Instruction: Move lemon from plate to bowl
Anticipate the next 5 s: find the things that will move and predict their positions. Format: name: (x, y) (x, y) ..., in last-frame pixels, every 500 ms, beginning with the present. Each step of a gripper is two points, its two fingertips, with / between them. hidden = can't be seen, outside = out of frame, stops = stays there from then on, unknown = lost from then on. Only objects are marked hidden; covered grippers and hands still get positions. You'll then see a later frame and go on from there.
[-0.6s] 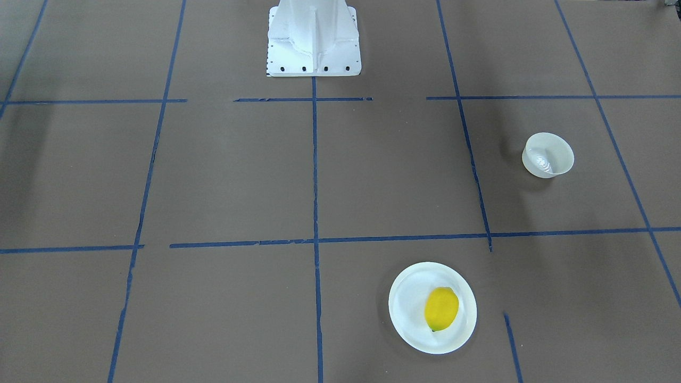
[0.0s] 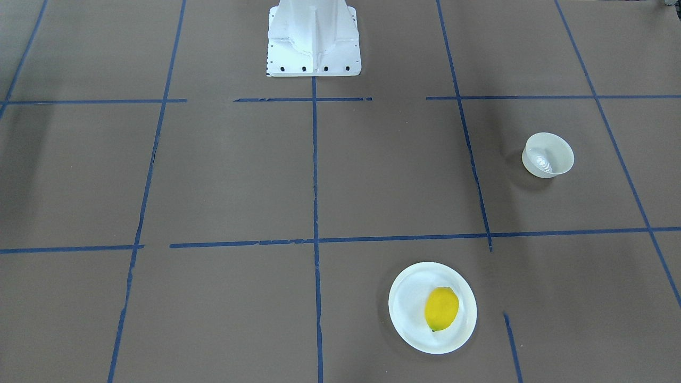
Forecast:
yellow lemon: (442, 309) (442, 309) (442, 309) (442, 309) (442, 309) (442, 309) (455, 300) (469, 291) (488, 275) (544, 197) (560, 164)
robot's left gripper: outside outside/(662, 177) (600, 220)/(555, 204) (532, 263)/(487, 251) (482, 296)/(440, 285) (467, 309)/(426, 299) (459, 312)/(419, 304) (450, 315)/(422, 311) (495, 276)/(465, 272) (553, 193)/(526, 191) (582, 158)/(557, 159)

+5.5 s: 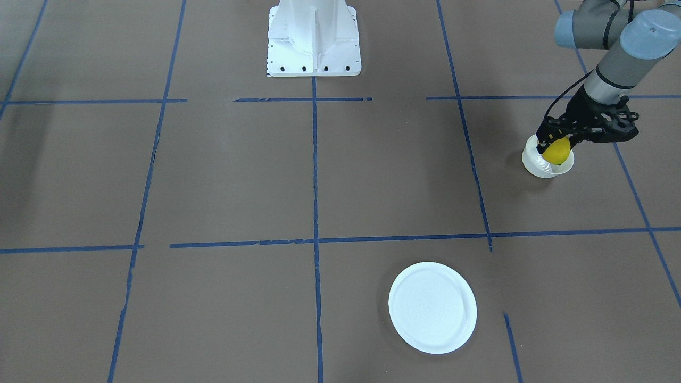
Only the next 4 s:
robot's left gripper: (561, 151)/(538, 152) (564, 150)/(537, 150) (567, 145)/(533, 144) (594, 150)/(555, 144) outside/(635, 146) outside outside outside outside

